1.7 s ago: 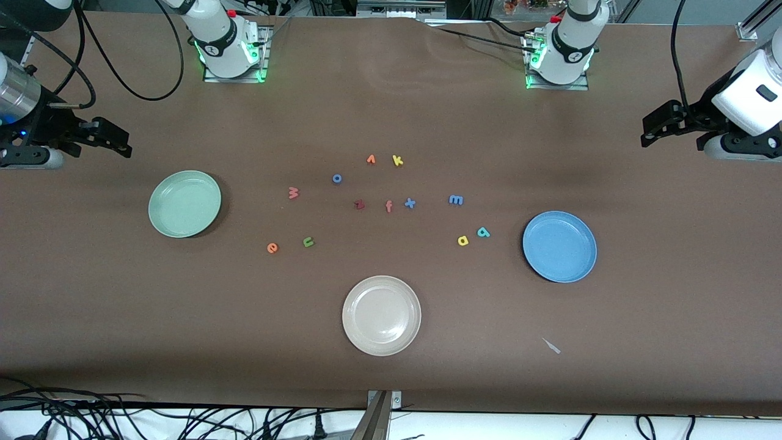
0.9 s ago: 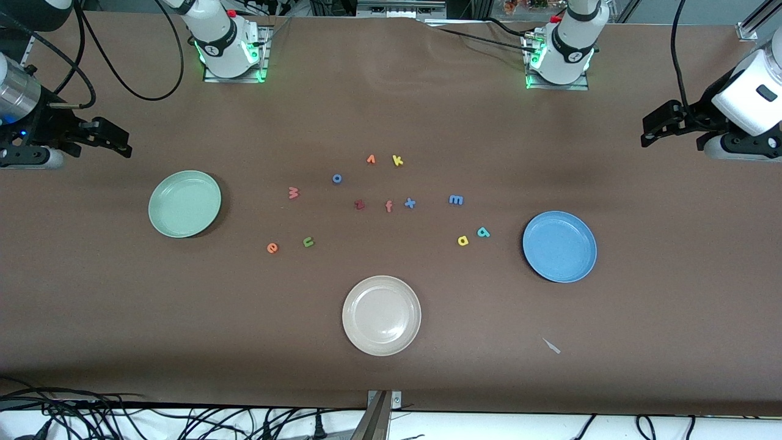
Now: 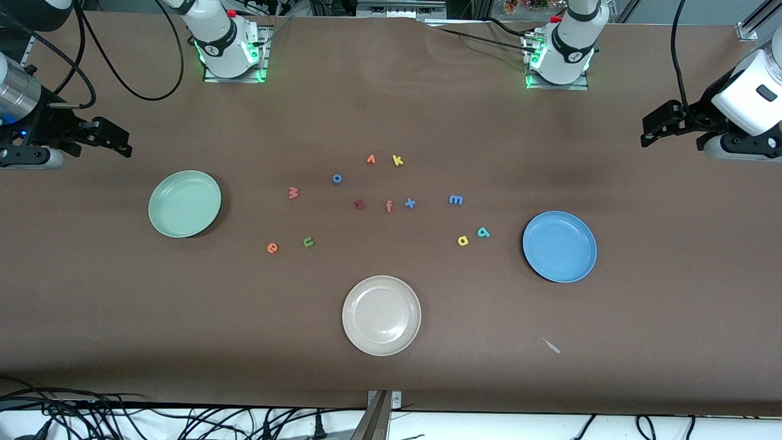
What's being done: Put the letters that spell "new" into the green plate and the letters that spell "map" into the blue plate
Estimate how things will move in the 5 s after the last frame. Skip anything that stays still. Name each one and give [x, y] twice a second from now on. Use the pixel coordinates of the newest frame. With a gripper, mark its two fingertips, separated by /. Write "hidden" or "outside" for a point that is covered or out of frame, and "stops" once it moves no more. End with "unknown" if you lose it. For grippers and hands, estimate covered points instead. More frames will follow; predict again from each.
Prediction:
robot's left gripper: [644, 143]/[695, 146] [630, 138]/[680, 143] [587, 172]/[628, 177] [541, 209]/[579, 212] [477, 234]/[511, 227] [446, 243]/[470, 235] [451, 241]/[469, 236] [453, 241]/[469, 236] [457, 243]/[466, 240] [493, 227]/[503, 225] [563, 239]/[573, 240]
robot's right gripper: [82, 153]/[128, 153] [84, 154]/[129, 155] [98, 161]/[143, 161] [136, 178]/[177, 176] [193, 195]/[231, 195] [234, 193]/[268, 194] [261, 193]/[292, 193] [276, 200]/[306, 199] [280, 199]/[306, 199] [284, 197]/[304, 197] [288, 196]/[300, 195]

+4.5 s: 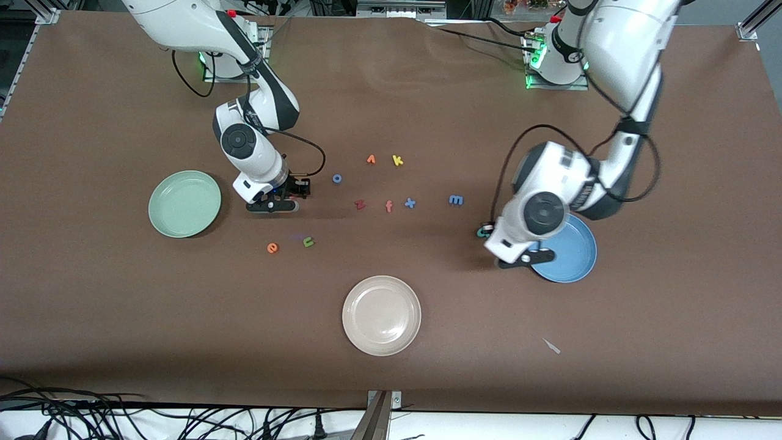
robot's left gripper: [500, 228]/[510, 226] [563, 240]/[573, 241] [542, 240]/[559, 242] [511, 232]/[543, 232] [475, 234]/[501, 227] [470, 236]/[488, 229] [476, 235]/[484, 232] [494, 219]/[503, 217] [561, 232]/[571, 232] [560, 230]/[579, 231] [515, 220]/[549, 219]
robot's right gripper: [284, 197]/[304, 196] [288, 196]/[299, 195] [284, 195]/[293, 195] [232, 202]/[242, 203] [189, 206]/[199, 207] [175, 215]/[201, 219] [203, 226]/[236, 232] [238, 243]/[269, 249] [253, 245]/[283, 251] [259, 245]/[283, 250] [264, 246]/[279, 249]

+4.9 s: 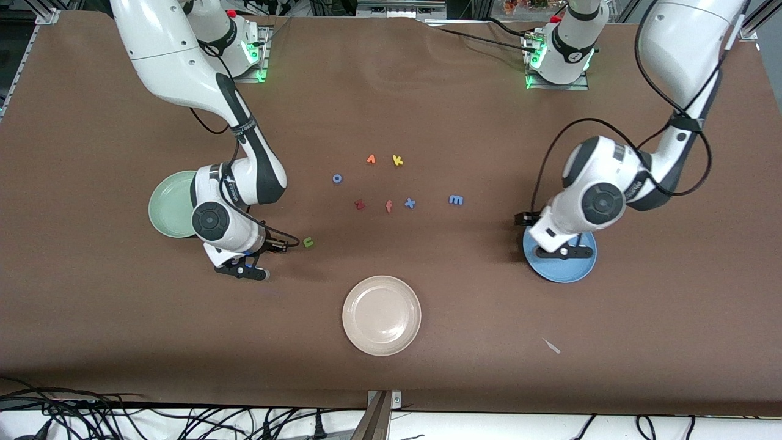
blue letter m: [456, 199] hidden hidden hidden hidden hidden hidden hidden hidden hidden [544, 232]
robot's left gripper: [526, 223]/[559, 223] [472, 209]/[502, 195] [441, 211]/[458, 186] [448, 211]/[461, 190] [451, 206]/[456, 196] [460, 204]/[464, 196] [499, 212]/[507, 206] [543, 229]/[552, 225] [541, 229]/[552, 224] [531, 236]/[562, 222] [542, 226]/[581, 217]
robot's right gripper: [263, 246]/[280, 249] [267, 248]/[276, 250] [239, 238]/[249, 239] [205, 218]/[215, 219] [187, 210]/[197, 210] [177, 210]/[204, 210] [220, 216]/[253, 220] [259, 230]/[290, 236] [280, 236]/[311, 242] [293, 235]/[322, 240] [297, 237]/[320, 241]

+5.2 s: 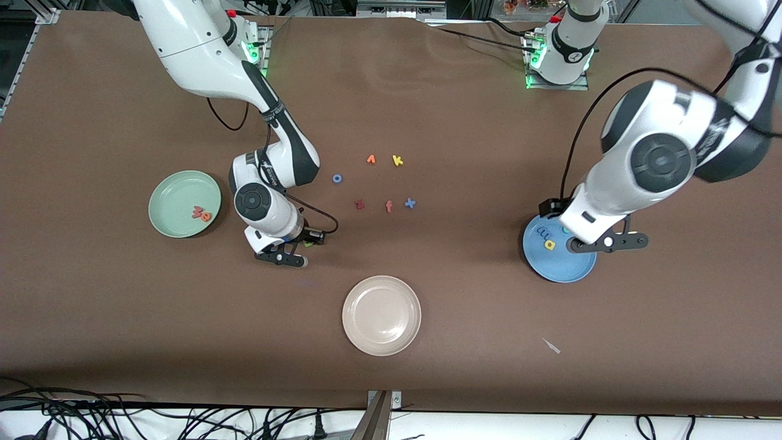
green letter n: [308, 242] [308, 242] [278, 241] [240, 241] [203, 233] [187, 224] [188, 215] [189, 210] [189, 210] [189, 210] hidden
robot's left gripper: [551, 214]/[593, 211] [625, 192]/[672, 193] [637, 159]/[688, 160] [633, 159]/[682, 160] stops
robot's right gripper: [299, 238]/[317, 242] [304, 240]/[314, 242] [295, 241]/[305, 243] [236, 237]/[247, 237] [196, 230]/[208, 229] [179, 224]/[190, 223] [178, 215]/[189, 214] [181, 204]/[200, 203] [172, 202]/[203, 201] [171, 207]/[202, 206] [179, 210]/[211, 209]

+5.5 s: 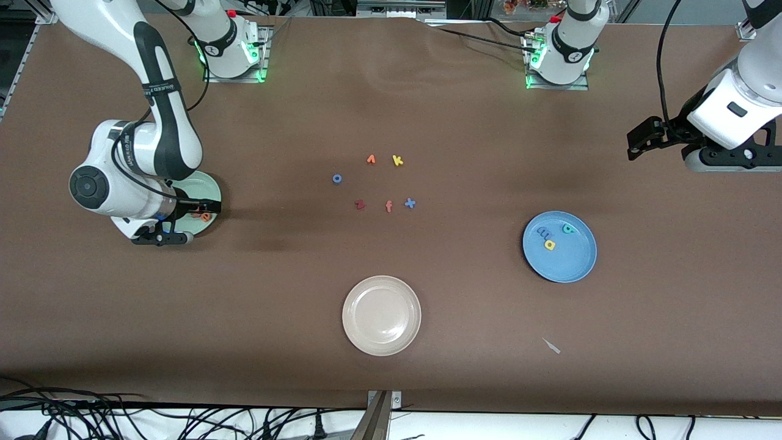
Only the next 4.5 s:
robot's right gripper: [184, 210]/[217, 210] [189, 211]/[222, 211] [183, 211]/[218, 210] [173, 205]/[210, 202] [151, 193]/[192, 189] [145, 191]/[186, 188] [147, 190]/[187, 187] [147, 190]/[187, 186] [123, 186]/[166, 181] [110, 151]/[155, 144]

